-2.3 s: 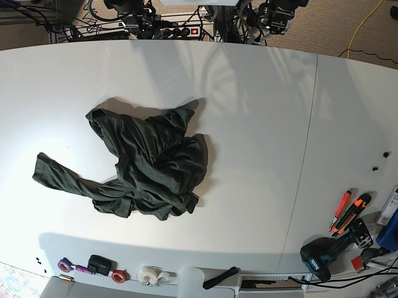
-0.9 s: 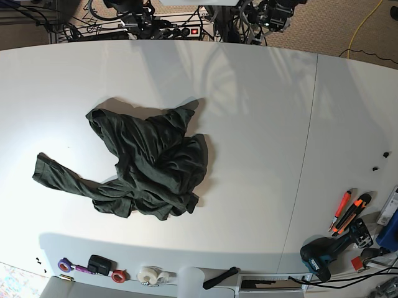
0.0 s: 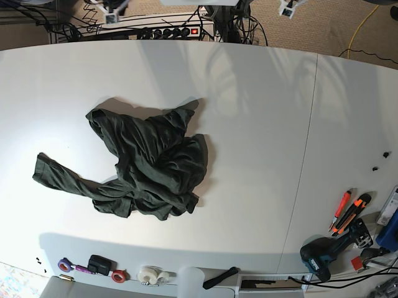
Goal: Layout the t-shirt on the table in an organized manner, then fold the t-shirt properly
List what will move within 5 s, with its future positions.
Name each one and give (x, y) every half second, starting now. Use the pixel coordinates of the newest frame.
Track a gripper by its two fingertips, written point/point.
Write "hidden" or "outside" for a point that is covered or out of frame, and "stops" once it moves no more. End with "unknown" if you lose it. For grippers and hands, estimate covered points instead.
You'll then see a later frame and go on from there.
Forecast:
robot's left gripper: outside (286, 12)/(286, 12) (284, 18)/(284, 18) (273, 55)/(273, 55) (273, 100)/(272, 99) (255, 99)/(254, 99) (258, 107)/(243, 95) stops
robot's right gripper: (125, 8)/(124, 8) (81, 24)/(80, 24) (76, 33)/(76, 33) (77, 60)/(76, 60) (72, 98)/(71, 98) (80, 101)/(64, 101) (95, 115)/(76, 118) (109, 146)/(89, 149) (136, 167)/(117, 168) (137, 163)/(120, 163) (134, 172)/(132, 172)

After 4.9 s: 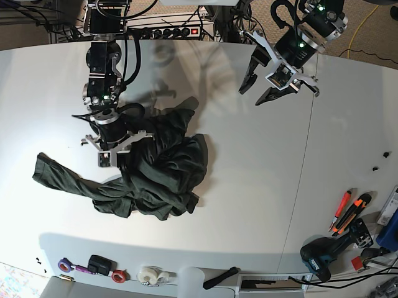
dark green t-shirt: (144, 165) (145, 162) (146, 157) (145, 151) stops
robot's left gripper: (258, 105)/(244, 94) (258, 106)/(244, 95) (259, 105)/(244, 94) (259, 105)/(244, 94) (257, 109)/(242, 99) (257, 111)/(242, 100) (247, 122)/(234, 111) (244, 130)/(232, 120) stops
robot's right gripper: (131, 167)/(129, 167) (134, 157)/(132, 157) (123, 99)/(118, 101) (131, 109)/(113, 118) (106, 134)/(86, 138) (106, 134)/(86, 138) (118, 130)/(99, 136) (140, 132)/(122, 138) (145, 151)/(129, 155) (184, 150)/(168, 156) (186, 149)/(169, 155)

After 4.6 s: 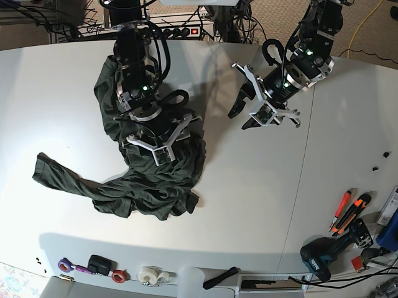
dark green t-shirt: (144, 151) (144, 151) (144, 151) (144, 151) (147, 148) (149, 143) (151, 138) stops
robot's left gripper: (244, 130)/(232, 119) (244, 130)/(232, 119) (244, 130)/(232, 120) (244, 130)/(232, 120) (244, 130)/(232, 120) (251, 139)/(238, 129) stops
robot's right gripper: (186, 150)/(169, 156) (189, 148)/(172, 154) (202, 144)/(182, 152) (186, 147)/(185, 147) (201, 135)/(200, 136) (209, 98)/(208, 99) (214, 79)/(200, 89) (210, 88)/(195, 98) (156, 140)/(138, 144) (101, 159)/(83, 154) (120, 180)/(105, 173)

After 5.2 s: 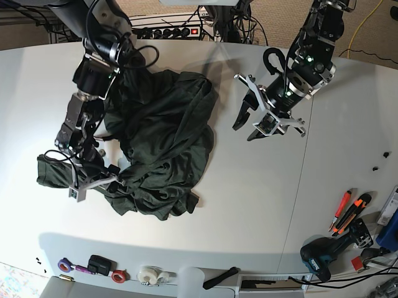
dark green t-shirt: (151, 138) (151, 138) (151, 138) (151, 138) (151, 138) (153, 138) (157, 138) (160, 139) (158, 138) stops
robot's right gripper: (120, 186)/(111, 181) (120, 192)/(120, 191) (93, 185)/(82, 176) (82, 185)/(73, 173) (83, 186)/(74, 174) (89, 186)/(88, 186) (156, 238)/(155, 237) (256, 219)/(255, 220) (201, 240)/(200, 240) (135, 231)/(119, 230) (131, 175)/(116, 175)

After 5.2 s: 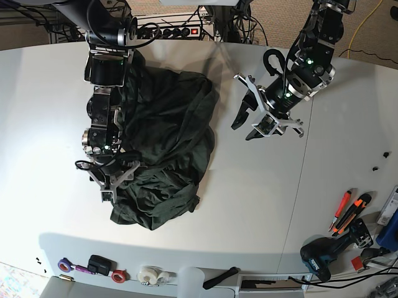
dark green t-shirt: (157, 138) (157, 138) (157, 138) (157, 138) (157, 138) (160, 138) (168, 139) (171, 137) stops
robot's left gripper: (248, 141)/(236, 131) (248, 141)/(236, 131) (248, 141)/(236, 131) (248, 141)/(236, 131) (248, 141)/(236, 130) (248, 141)/(236, 130) (277, 151)/(264, 143) (362, 172)/(347, 170) (352, 172)/(338, 169) (314, 162)/(301, 153) (259, 143)/(248, 130)
robot's right gripper: (129, 177)/(114, 177) (116, 192)/(100, 190) (117, 192)/(101, 188) (118, 187)/(116, 187) (96, 184)/(94, 183) (187, 197)/(186, 197) (279, 200)/(278, 202) (284, 171)/(283, 173) (275, 159)/(265, 174) (180, 191)/(164, 194) (128, 174)/(128, 174)

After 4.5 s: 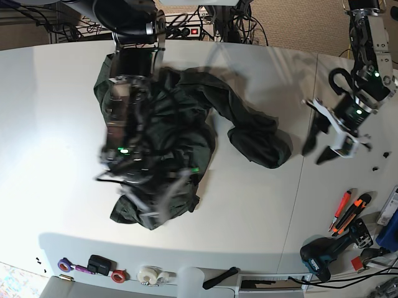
dark green t-shirt: (171, 136) (171, 136) (171, 136) (172, 136) (172, 136) (172, 135) (172, 135) (170, 135) (159, 145) (154, 148) (154, 148)
robot's left gripper: (318, 164)/(305, 156) (261, 143)/(251, 131) (255, 146)/(244, 133) (248, 147)/(237, 135) (256, 160)/(244, 148) (268, 165)/(257, 158) (263, 176)/(252, 168) (262, 175)/(251, 167) (259, 168)/(248, 160) stops
robot's right gripper: (188, 191)/(172, 194) (126, 177)/(125, 177) (144, 182)/(143, 182) (135, 242)/(134, 242) (154, 242)/(153, 242) (169, 139)/(168, 140) (161, 66)/(161, 66) (128, 73)/(127, 73) (70, 124)/(70, 124) (65, 138)/(65, 138) (91, 131)/(74, 134)

